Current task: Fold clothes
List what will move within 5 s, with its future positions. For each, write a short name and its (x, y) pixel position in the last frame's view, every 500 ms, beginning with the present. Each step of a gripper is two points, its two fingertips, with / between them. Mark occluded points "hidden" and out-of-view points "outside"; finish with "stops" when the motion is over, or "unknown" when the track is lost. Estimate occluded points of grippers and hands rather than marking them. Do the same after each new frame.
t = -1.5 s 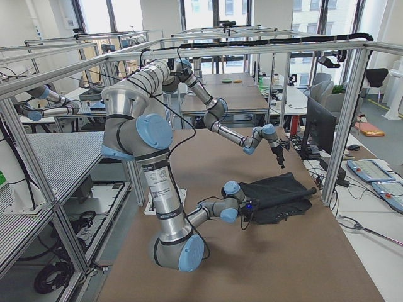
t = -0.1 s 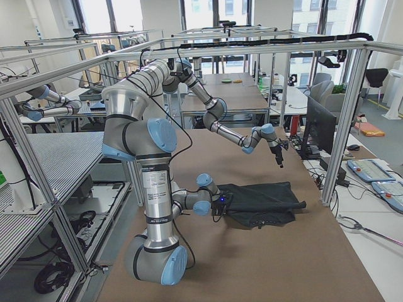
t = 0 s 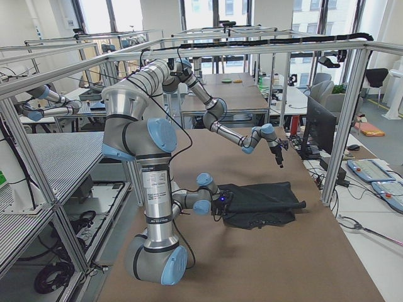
left gripper: (225, 213)/(228, 209) (228, 210)/(231, 206) (232, 207)/(234, 204) (237, 207)/(238, 204) (243, 209)/(244, 206) (250, 212)/(251, 209) (258, 216)/(258, 214) (253, 213)/(253, 211) (247, 210)/(248, 207) (233, 207)/(234, 204) (225, 205)/(226, 202)

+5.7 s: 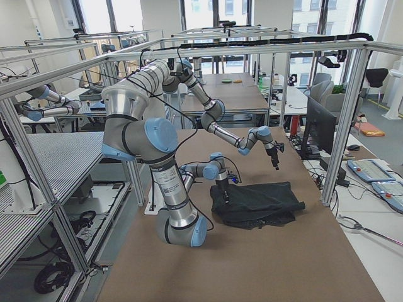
black shirt: (256, 204) (253, 206) (251, 207) stops
left gripper: (227, 205)/(229, 202) (221, 215)/(222, 213) (228, 214)/(229, 212) (238, 211)/(240, 208) (266, 214)/(266, 211) (279, 216)/(279, 213) (287, 218)/(288, 216) (294, 220)/(295, 219) (274, 219)/(275, 216) (250, 216)/(251, 214) (241, 216)/(243, 213)

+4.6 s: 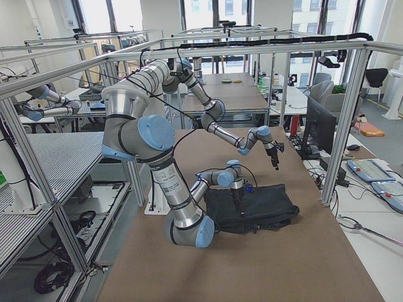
left gripper: (242, 216)/(244, 213) (241, 217)/(242, 214) (239, 217)/(241, 215) (237, 218)/(239, 216) (236, 218)/(238, 216) (236, 218)/(237, 216) (235, 224)/(237, 223) (239, 226)/(241, 225) (247, 226)/(249, 224) (255, 226)/(257, 224) (261, 227)/(263, 224)

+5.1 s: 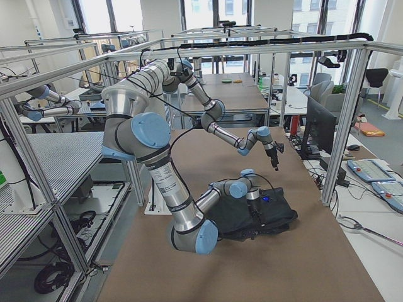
left gripper: (262, 227)/(264, 224) (268, 229)/(269, 227) (273, 230)/(275, 229) (272, 228)/(274, 226) (272, 225)/(274, 223) (272, 223)/(275, 220) (276, 223)/(278, 221) (294, 233)/(296, 232) (289, 224)/(291, 222) (285, 214)/(287, 212) (282, 209)/(284, 207)
right gripper: (275, 171)/(278, 170) (275, 171)/(278, 170) (275, 171)/(278, 170) (275, 171)/(278, 170) (275, 171)/(278, 170) (275, 171)/(278, 170) (275, 171)/(278, 170) (274, 171)/(276, 170) (260, 174)/(263, 174) (246, 178)/(249, 177) (236, 183)/(239, 182)

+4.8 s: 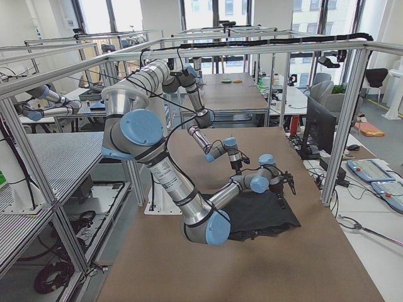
black shirt: (247, 215) (247, 215) (247, 215) (246, 212) (245, 209) stops
left gripper: (283, 209)/(285, 207) (281, 209)/(283, 207) (280, 209)/(281, 208) (279, 210)/(280, 208) (278, 211)/(279, 209) (276, 211)/(278, 210) (274, 212)/(276, 210) (271, 210)/(272, 208) (268, 209)/(270, 208) stops
right gripper: (239, 180)/(242, 179) (234, 186)/(237, 185) (229, 191)/(231, 190) (229, 188)/(231, 188) (230, 184)/(232, 184) (230, 181)/(233, 180) (230, 178)/(233, 177) (229, 176)/(232, 174) (225, 176)/(228, 175) (216, 181)/(220, 180) (208, 186)/(211, 185)

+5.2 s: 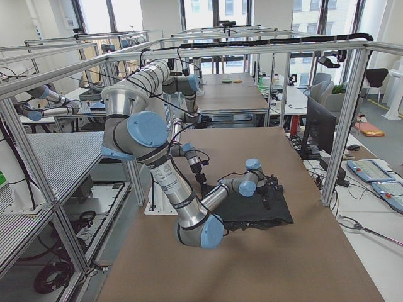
left gripper: (267, 209)/(269, 208) (267, 210)/(269, 208) (264, 211)/(266, 209) (240, 213)/(243, 211) (223, 216)/(226, 213) (214, 220)/(218, 216) (205, 223)/(209, 218) (204, 224)/(207, 220) (204, 222)/(207, 220) (205, 221)/(207, 220) (205, 212)/(207, 211)
right gripper: (203, 188)/(207, 187) (203, 188)/(206, 187) (203, 188)/(206, 187) (203, 188)/(206, 187) (203, 188)/(206, 187) (203, 188)/(206, 187) (203, 188)/(206, 187) (203, 188)/(206, 187) (204, 188)/(206, 187) (204, 188)/(205, 187) (206, 178)/(207, 178)

